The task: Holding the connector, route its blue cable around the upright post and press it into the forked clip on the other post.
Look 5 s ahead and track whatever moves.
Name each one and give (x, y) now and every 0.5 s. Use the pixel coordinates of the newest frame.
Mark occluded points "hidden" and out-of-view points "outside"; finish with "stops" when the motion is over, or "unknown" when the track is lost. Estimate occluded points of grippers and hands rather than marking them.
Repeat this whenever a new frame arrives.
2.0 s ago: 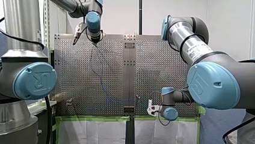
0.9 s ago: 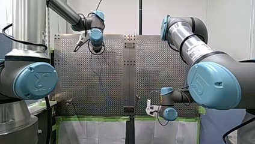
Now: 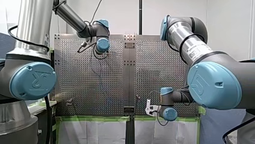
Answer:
robot's left gripper: (99, 51) (97, 48) (98, 50) (97, 50) (98, 56) (98, 60) (102, 61) (101, 61) (100, 62) (102, 69) (102, 74)

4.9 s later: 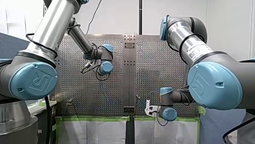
robot's left gripper: (102, 72) (103, 76) (103, 77) (103, 77) (107, 77) (99, 76) (98, 75) (101, 76) (101, 76) (100, 69) (99, 69)

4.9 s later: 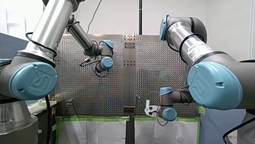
robot's left gripper: (100, 69) (99, 65) (99, 56) (96, 49) (95, 50) (93, 49) (93, 52) (94, 54) (93, 59) (94, 62) (96, 65)

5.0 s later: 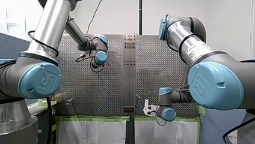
robot's left gripper: (96, 65) (97, 72) (97, 74) (96, 80) (96, 87) (97, 88) (98, 93) (100, 97) (104, 99) (105, 100) (110, 105)

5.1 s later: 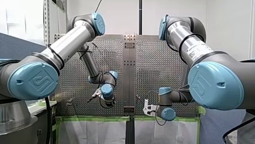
robot's left gripper: (111, 104) (115, 104) (120, 104) (123, 104) (123, 103) (122, 104) (119, 103) (120, 102) (124, 101) (124, 100) (127, 101)

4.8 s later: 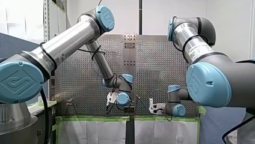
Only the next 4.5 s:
robot's left gripper: (126, 100) (129, 99) (129, 99) (130, 98) (131, 98) (135, 97) (136, 97) (135, 98) (135, 100) (133, 100)
robot's right gripper: (152, 107) (154, 106) (154, 106) (153, 106) (153, 106) (153, 106) (153, 106) (155, 103) (158, 102) (157, 100)

